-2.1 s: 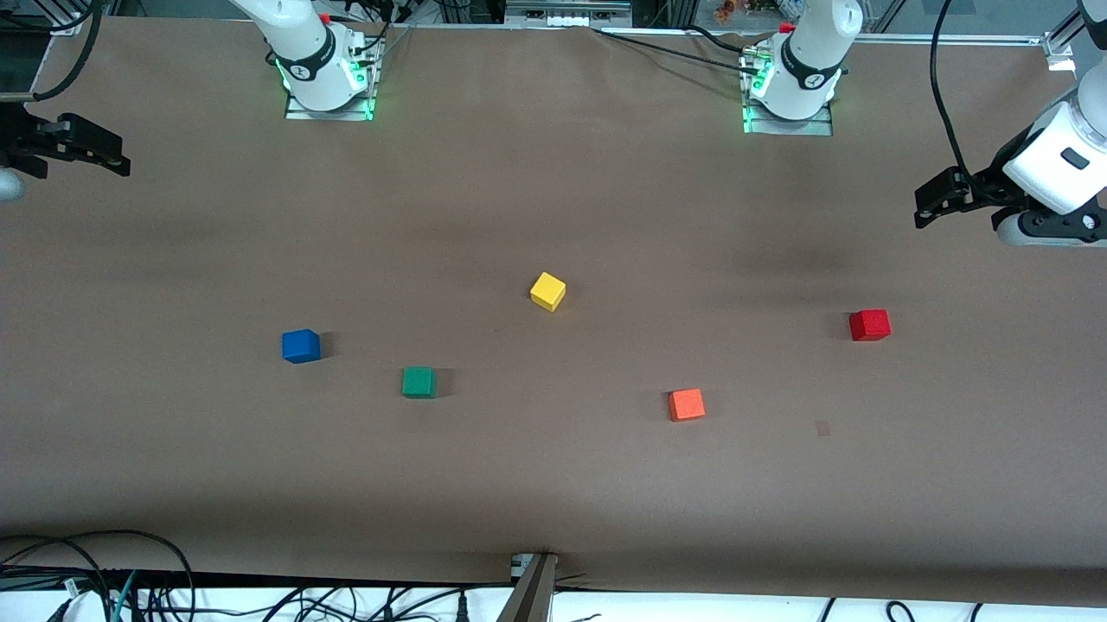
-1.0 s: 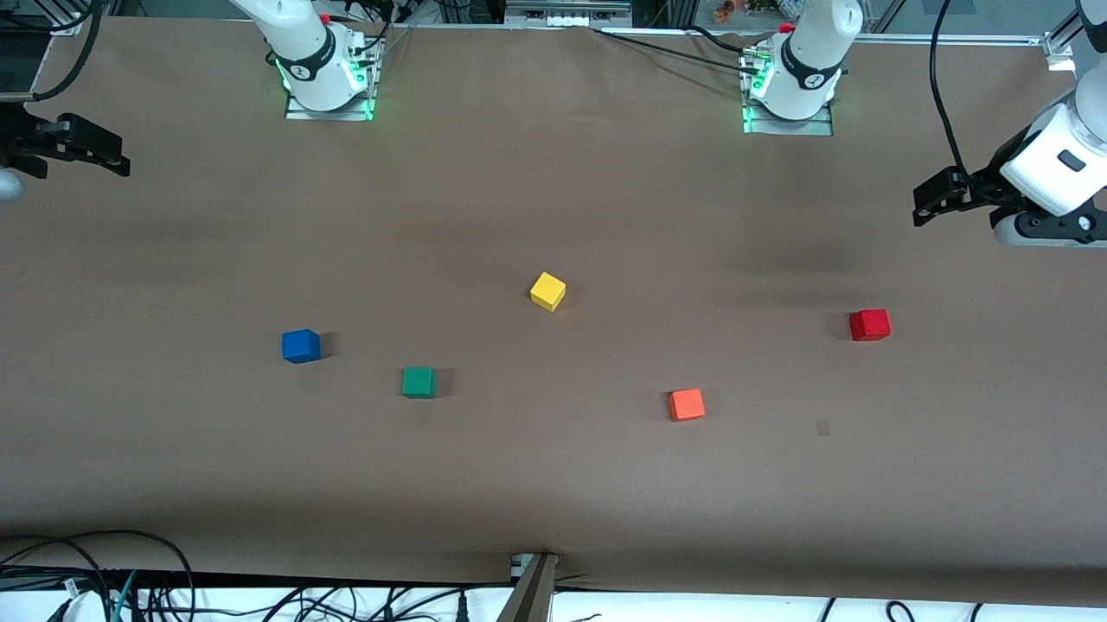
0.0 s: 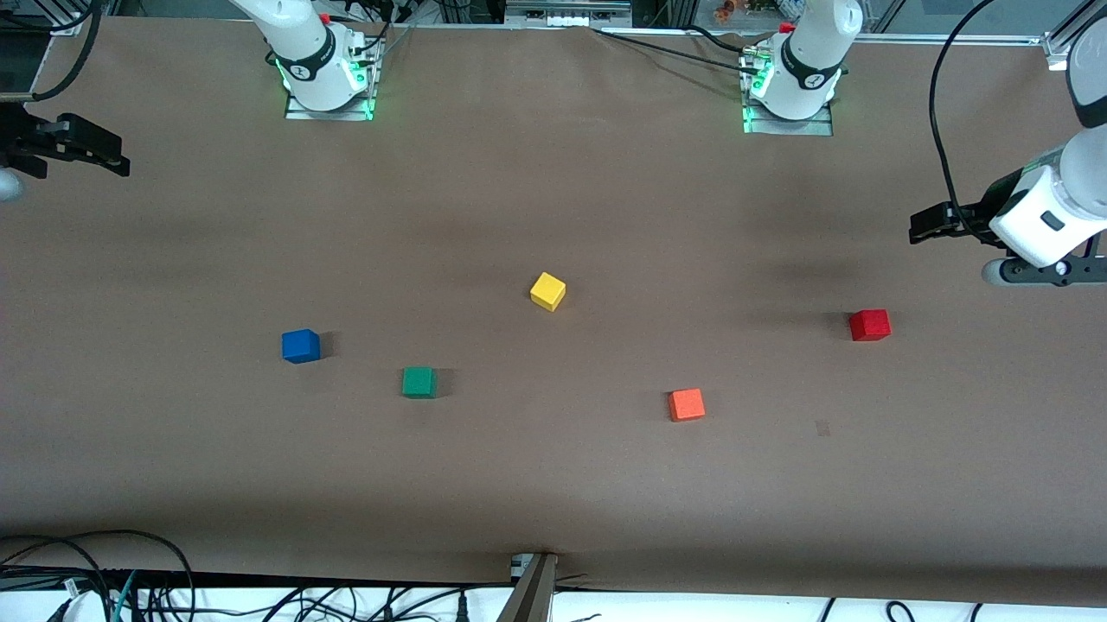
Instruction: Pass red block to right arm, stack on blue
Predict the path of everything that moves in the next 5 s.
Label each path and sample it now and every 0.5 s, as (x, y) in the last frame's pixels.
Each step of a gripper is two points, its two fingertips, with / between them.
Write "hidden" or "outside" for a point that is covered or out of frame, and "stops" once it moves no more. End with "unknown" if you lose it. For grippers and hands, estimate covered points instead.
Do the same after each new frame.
red block: (870, 325) (870, 325) (870, 325) (870, 325) (870, 325) (870, 325) (870, 325) (866, 329) (851, 329) (802, 326) (719, 324)
robot's left gripper: (912, 236)/(977, 235) (888, 282)/(943, 280) (859, 295)/(910, 294) (857, 316)/(905, 317) (851, 327)/(897, 328) (844, 326)/(890, 328) (852, 328)/(878, 329) (850, 336)/(878, 338) (839, 329)/(867, 331) (780, 323)/(800, 332) (704, 316)/(717, 334)
robot's right gripper: (48, 171)/(124, 169) (48, 171)/(124, 169) (47, 171)/(123, 169) (47, 171)/(123, 169) (46, 171)/(122, 169) (52, 180)/(127, 179) (56, 184)/(130, 182) (100, 209)/(168, 205) (144, 232)/(203, 225) (239, 252)/(279, 242) (315, 277)/(332, 272)

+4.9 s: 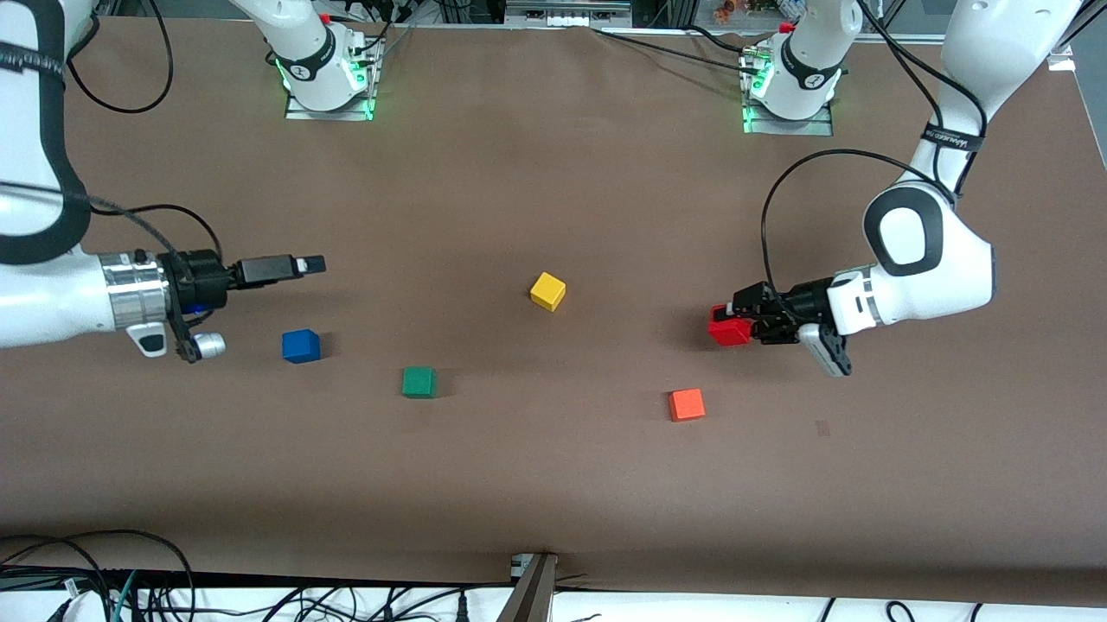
red block: (730, 325) (672, 316) (613, 303) (560, 294) (531, 299) (522, 302) (516, 302) (512, 301) (509, 302) (507, 302) (485, 311)
robot's left gripper: (714, 317)/(728, 333) (662, 305)/(672, 334) (598, 282)/(603, 319) (549, 277)/(555, 313) (516, 285)/(523, 320) (511, 290)/(518, 325) (505, 288)/(512, 323) (500, 285)/(507, 320) (500, 287)/(507, 322) (495, 286)/(503, 322) (499, 271)/(514, 332)
robot's right gripper: (303, 270)/(324, 263) (371, 290)/(371, 295) (428, 298)/(419, 306) (488, 297)/(477, 305) (508, 294)/(494, 299) (514, 298)/(500, 301) (522, 305)/(505, 309) (529, 307)/(513, 311) (531, 305)/(519, 307) (527, 303)/(517, 306) (517, 311)/(506, 313)

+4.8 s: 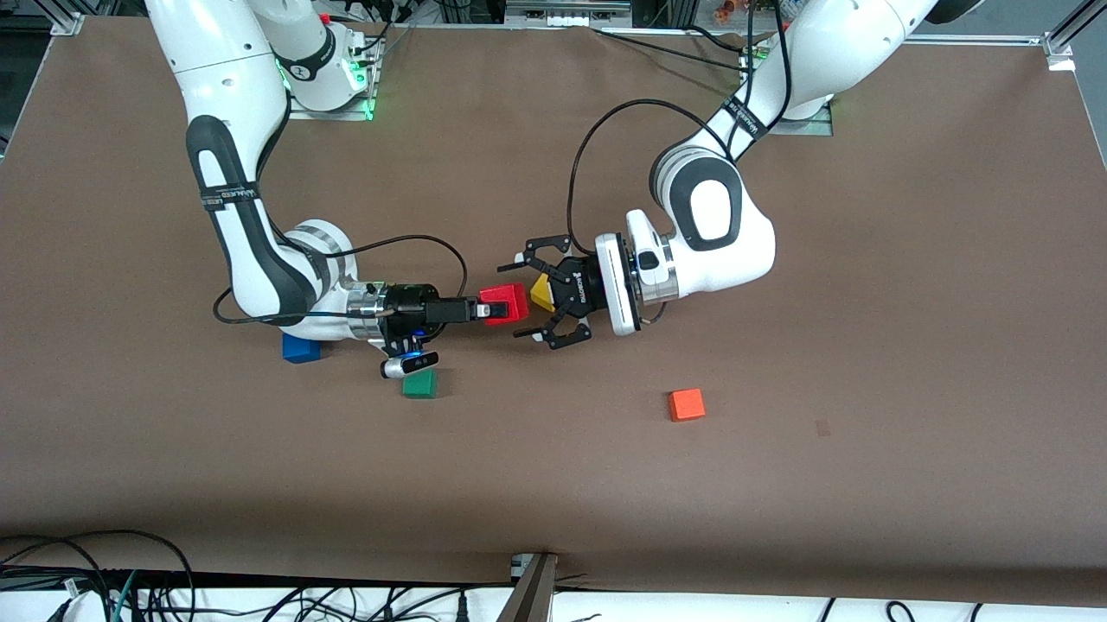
red block: (503, 304) (449, 324) (355, 335) (288, 338) (247, 343) (250, 352) (261, 351) (274, 348) (283, 344) stops
robot's left gripper: (498, 274)/(513, 332) (502, 271)/(517, 332) (533, 277)/(545, 340) (580, 263)/(591, 323) (613, 240)/(626, 293) (687, 218)/(716, 260) (774, 194)/(832, 219) (883, 210)/(957, 221) (924, 247)/(996, 250) (917, 199)/(989, 202) (907, 205)/(979, 207)
robot's right gripper: (523, 306)/(513, 308) (470, 329)/(463, 330) (364, 342)/(371, 338) (276, 345)/(294, 338) (229, 355)/(255, 347) (242, 364)/(270, 356) (252, 365)/(280, 357) (267, 358)/(295, 349) (271, 355)/(299, 347) stops

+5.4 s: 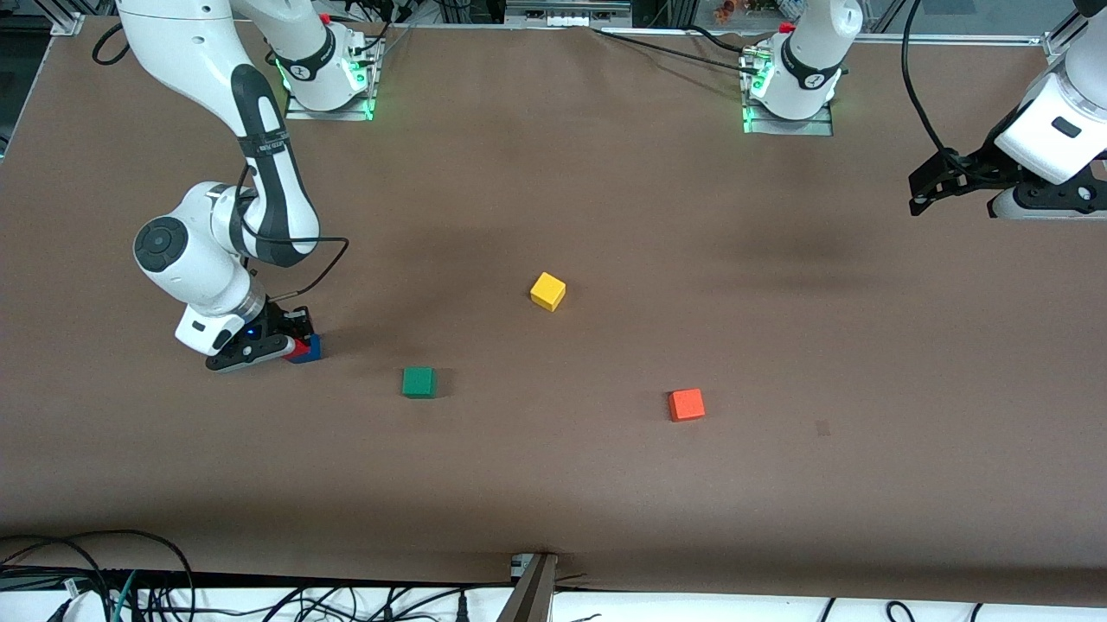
robot's left gripper: (914, 209)/(985, 210) (922, 214)/(992, 214) (927, 230)/(998, 230) (923, 226)/(994, 226) (914, 225)/(985, 225) (914, 225)/(985, 225) (914, 225)/(985, 225) (915, 225)/(986, 225) (915, 225)/(986, 225) (911, 224)/(982, 225) (906, 221)/(977, 222)
robot's right gripper: (277, 352)/(305, 344) (277, 352)/(305, 345) (277, 352)/(305, 345) (277, 352)/(305, 345) (273, 351)/(309, 343) (262, 356)/(310, 345) (257, 352)/(306, 339) (234, 338)/(282, 325) (218, 316)/(268, 309) (148, 263)/(209, 260) (80, 181)/(151, 181)

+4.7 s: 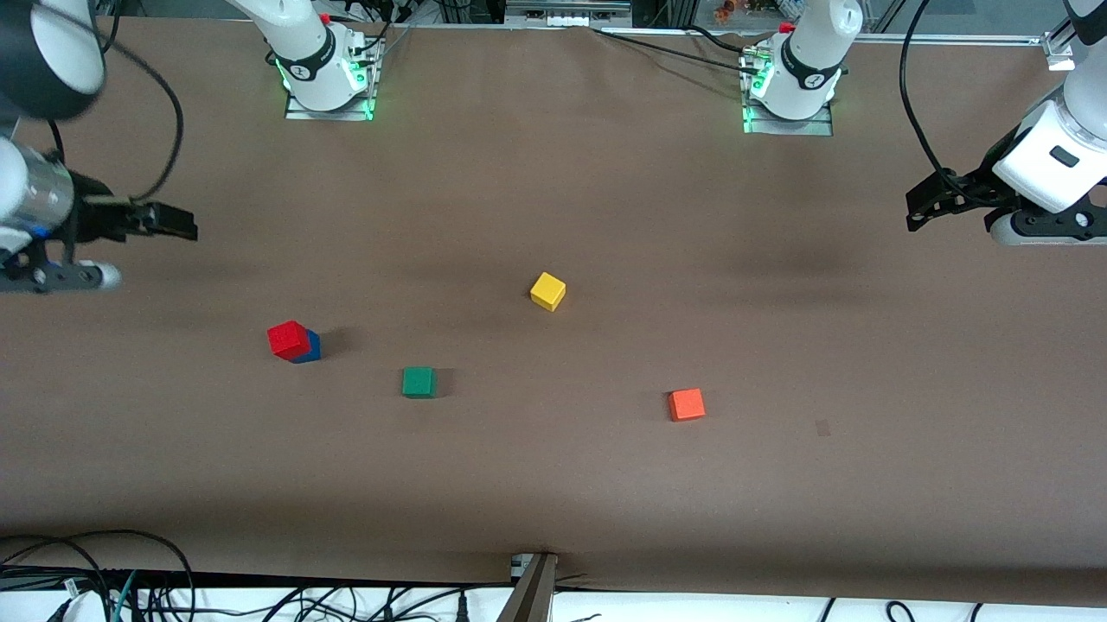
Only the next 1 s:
robot's right gripper: (126, 234)/(191, 233) (53, 155)/(127, 156) (62, 143)/(135, 143)

